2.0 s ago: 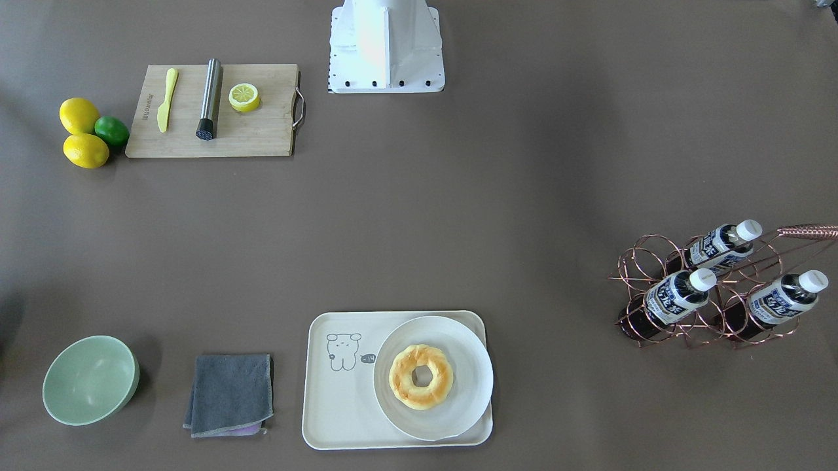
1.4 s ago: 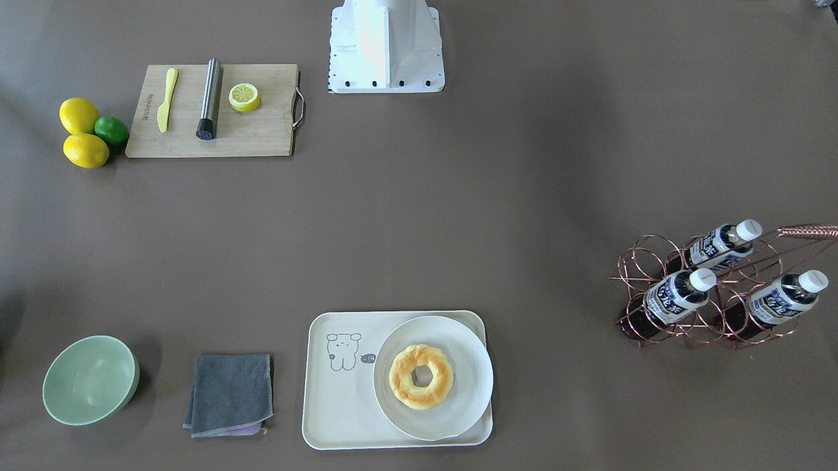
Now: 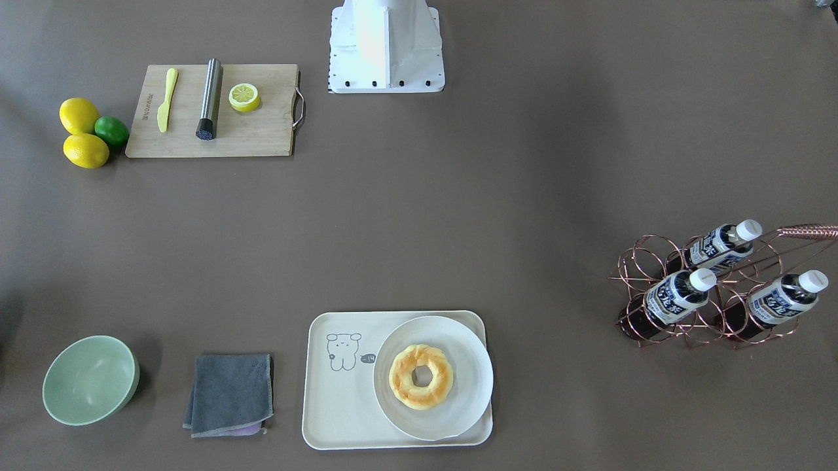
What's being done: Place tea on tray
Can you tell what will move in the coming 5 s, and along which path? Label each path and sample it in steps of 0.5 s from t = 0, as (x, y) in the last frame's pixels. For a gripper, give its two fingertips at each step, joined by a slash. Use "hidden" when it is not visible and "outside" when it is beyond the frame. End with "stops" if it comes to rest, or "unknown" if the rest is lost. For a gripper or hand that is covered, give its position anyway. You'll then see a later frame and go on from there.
tea bottle with white cap: (714, 250) (714, 250) (714, 250) (714, 250) (714, 250) (715, 250) (715, 250) (720, 248) (735, 241) (749, 234) (764, 217)
robot's left gripper: outside outside outside/(827, 130) (825, 170)/(771, 164) (799, 200)/(744, 192) (780, 222)/(724, 213) (776, 238)/(724, 229) (757, 240)/(736, 236) (757, 239)/(737, 235) (794, 232)/(772, 228) (828, 197)/(803, 194)

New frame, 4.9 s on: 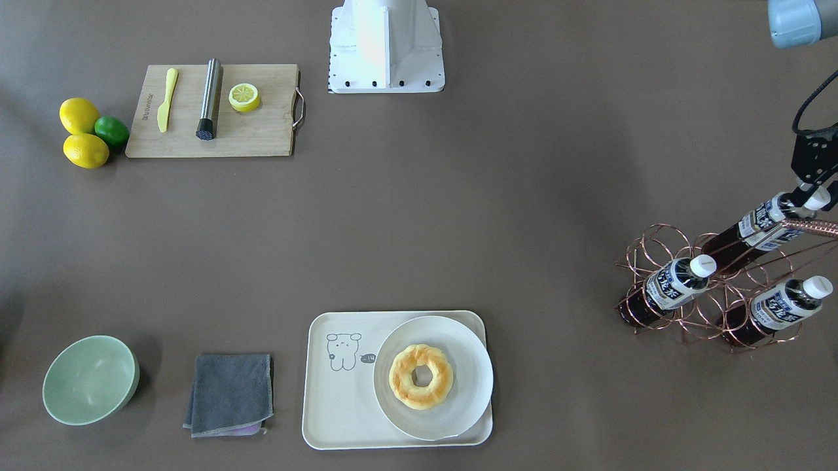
tea bottle with white cap: (761, 229) (773, 182) (688, 154) (597, 138) (516, 147) (435, 155) (395, 165) (390, 171) stops
robot's left gripper: (816, 209)/(792, 205) outside/(815, 155) (766, 110)/(742, 108) (639, 104)/(617, 103) (524, 103)/(503, 105) (440, 119)/(420, 122) (408, 140)/(389, 142) (402, 144)/(384, 147) (400, 143)/(382, 145) (401, 143)/(383, 145) (410, 142)/(377, 146)

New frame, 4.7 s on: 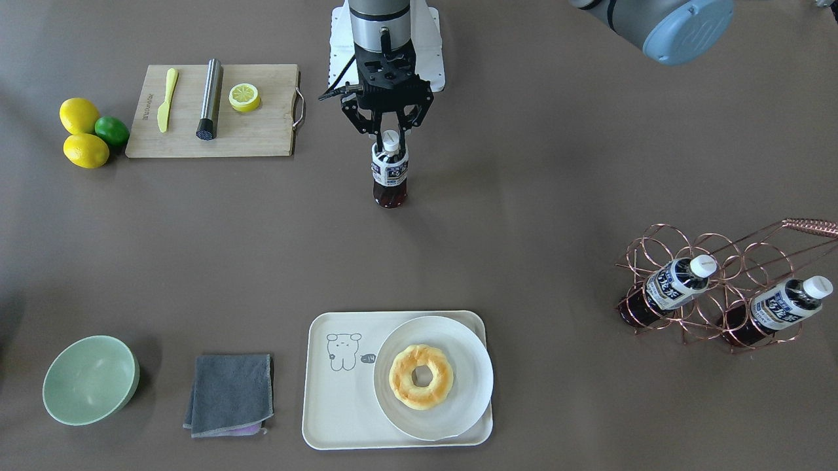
robot's left gripper: (403, 144)/(384, 147) (417, 136)/(369, 141) (463, 121)/(413, 124) (547, 115)/(496, 117) (624, 137)/(571, 137) (720, 150)/(664, 145) (744, 144)/(687, 139) (765, 141)/(706, 138) (768, 134)/(709, 131) stops
robot's right gripper: outside outside (7, 164)/outside (131, 180)/(80, 190) (249, 129)/(201, 135) (340, 90)/(292, 92) (384, 106)/(338, 107) (396, 123)/(355, 125) (404, 131)/(365, 133) (406, 132)/(372, 134) (399, 137)/(381, 138)

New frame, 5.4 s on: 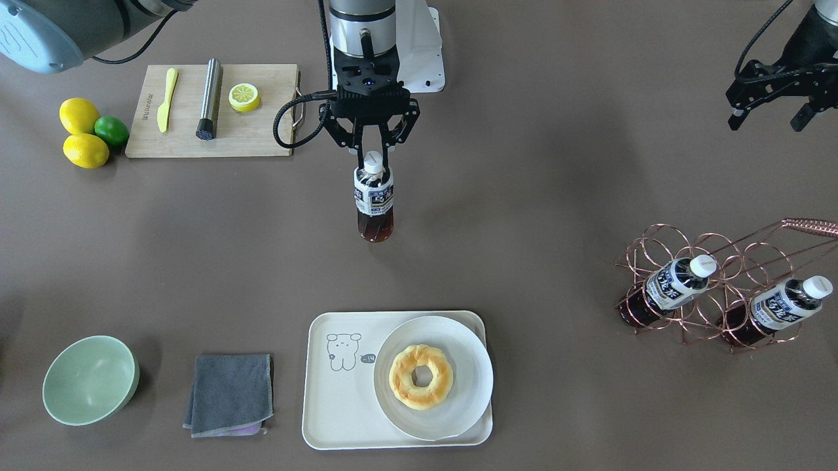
tea bottle with white cap: (375, 200) (354, 279) (336, 352) (329, 378) (327, 385) stops
robot's left gripper: (787, 130)/(727, 128) outside/(790, 114) outside/(800, 115) outside/(801, 115) outside/(801, 115) outside/(809, 113) outside outside outside outside outside
robot's right gripper: (388, 156)/(369, 157) (369, 253)/(348, 255) (328, 343)/(306, 344) (328, 354)/(305, 356) (345, 348)/(297, 351) (270, 310)/(203, 317) (56, 233)/outside outside outside outside outside

